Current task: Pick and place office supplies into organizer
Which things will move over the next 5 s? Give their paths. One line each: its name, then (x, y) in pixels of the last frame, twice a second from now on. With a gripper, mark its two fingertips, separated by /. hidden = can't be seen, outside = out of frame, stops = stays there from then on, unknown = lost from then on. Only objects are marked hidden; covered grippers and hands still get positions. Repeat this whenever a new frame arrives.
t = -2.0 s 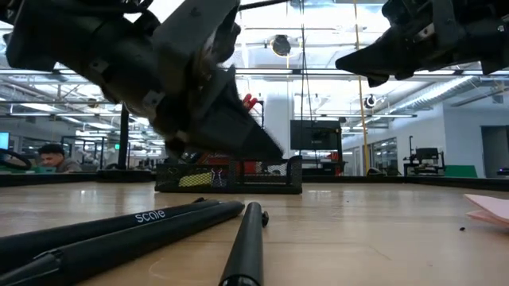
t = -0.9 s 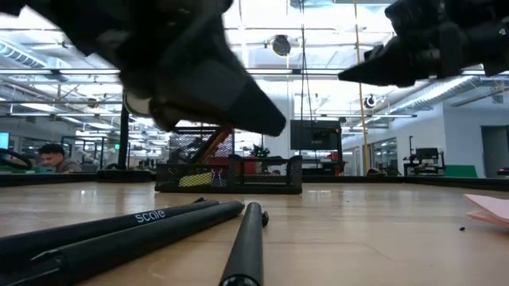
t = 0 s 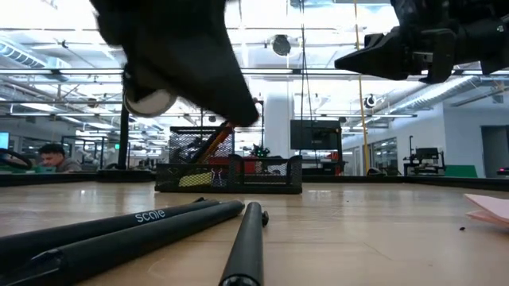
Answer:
black pen with white logo: (111, 226) (111, 226) (100, 226) (60, 223) (59, 224) (54, 226) (48, 229) (58, 220) stops
black pen: (131, 242) (131, 242) (134, 244) (134, 244) (134, 244) (134, 244) (134, 244) (134, 244) (134, 244) (134, 244) (157, 251)
robot's left gripper: (257, 112)/(257, 112) (189, 168)/(189, 168) (180, 215)/(180, 215) (135, 227)/(135, 227) (118, 233)/(118, 233) (91, 242)/(91, 242) (80, 247)/(80, 247) (58, 240)/(58, 240) (140, 199)/(140, 199) (219, 162)/(219, 162) outside
robot's right gripper: (335, 64)/(335, 64) (338, 74)/(338, 74) (336, 69)/(336, 69) (346, 57)/(346, 57) (345, 59)/(345, 59) (345, 59)/(345, 59) (346, 63)/(346, 63) (345, 59)/(345, 59) (345, 56)/(345, 56) stops

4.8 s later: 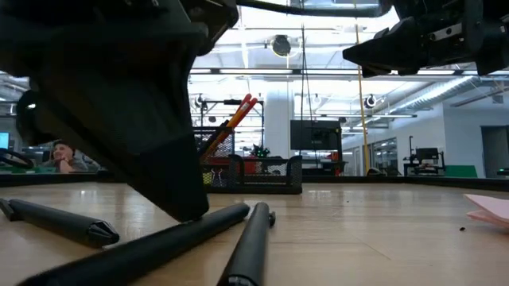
black pen with white logo: (59, 222) (59, 222) (59, 222) (60, 222) (61, 222) (61, 222) (61, 222) (57, 222) (44, 217) (52, 217) (48, 218)
black pen: (147, 249) (171, 253) stops
robot's left gripper: (158, 276)/(158, 276) outside outside outside outside (187, 49)/(187, 49) (165, 168)/(165, 168) (75, 253)/(75, 254) outside outside outside

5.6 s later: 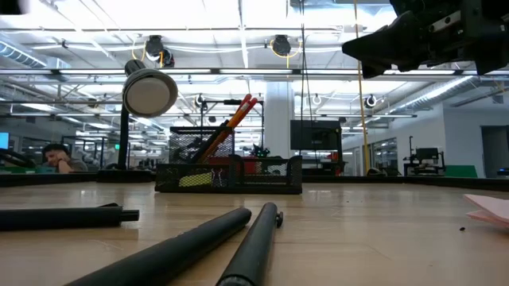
black pen with white logo: (44, 218) (44, 218) (44, 218) (44, 218) (90, 169) (137, 119) (183, 69) (198, 104) (211, 133) stops
robot's left gripper: outside (90, 147)/(82, 149) (86, 182)/(53, 210) (58, 272)/outside (93, 277)/(90, 282) (193, 115)/(195, 116) (209, 55)/(210, 55) (230, 87)/(230, 86) (232, 116)/(232, 116) (231, 117)/(232, 114) (232, 61)/(233, 48)
robot's right gripper: (343, 48)/(343, 48) (345, 49)/(342, 50) (345, 48)/(341, 51) (346, 52)/(342, 54) (346, 52)/(342, 54) (345, 47)/(341, 50) (345, 44)/(341, 46) (344, 37)/(340, 39) (344, 37)/(340, 39) (344, 36)/(340, 39) (345, 42)/(340, 44)

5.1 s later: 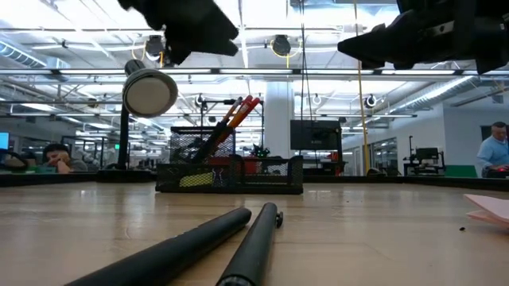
black pen: (171, 253) (169, 254) (168, 254) (128, 254) (62, 254) (40, 239) (18, 224) (7, 217) (4, 216) (4, 215) (3, 212)
black pen: (254, 245) (250, 248) (246, 250) (171, 250) (107, 251) (70, 239) (32, 227) (14, 221) (10, 221) (14, 221) (27, 219)
robot's left gripper: (237, 50)/(237, 34) (334, 154)/(336, 153) (316, 234)/(317, 234) (216, 274)/(217, 275) outside outside outside outside outside outside outside
robot's right gripper: (343, 44)/(339, 46) (342, 33)/(339, 35) (344, 34)/(341, 36) (345, 39)/(341, 41) stops

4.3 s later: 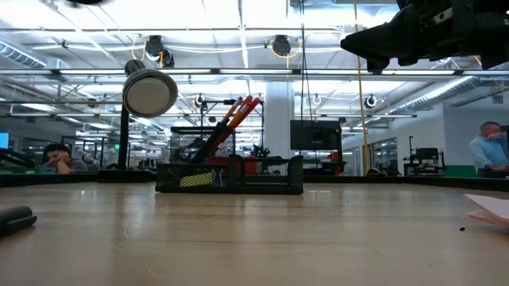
black pen: (4, 216) (3, 213) (3, 210) (3, 207) (2, 205) hidden hidden hidden hidden hidden hidden
black pen: (10, 221) (20, 221) (38, 217) (57, 213) (72, 210) stops

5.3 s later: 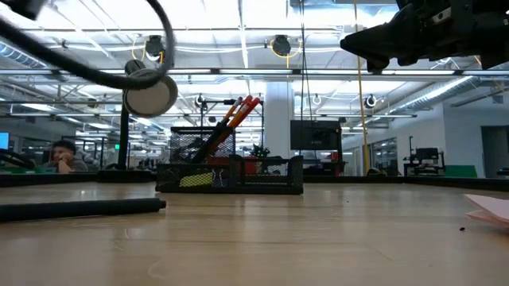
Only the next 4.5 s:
black pen: hidden hidden hidden hidden hidden (21, 197) (74, 141) (151, 27) (183, 7) (224, 39)
robot's left gripper: outside outside outside outside outside outside (115, 137)/(116, 137) (168, 21)/(169, 21) outside (232, 25)/(232, 24)
robot's right gripper: (344, 40)/(341, 43) (344, 37)/(341, 41) (344, 38)/(341, 41) (344, 38)/(341, 41) (344, 39)/(341, 42) (344, 39)/(341, 42) (344, 38)/(341, 41) (344, 33)/(341, 37) (344, 28)/(341, 31) (346, 32)/(342, 36)

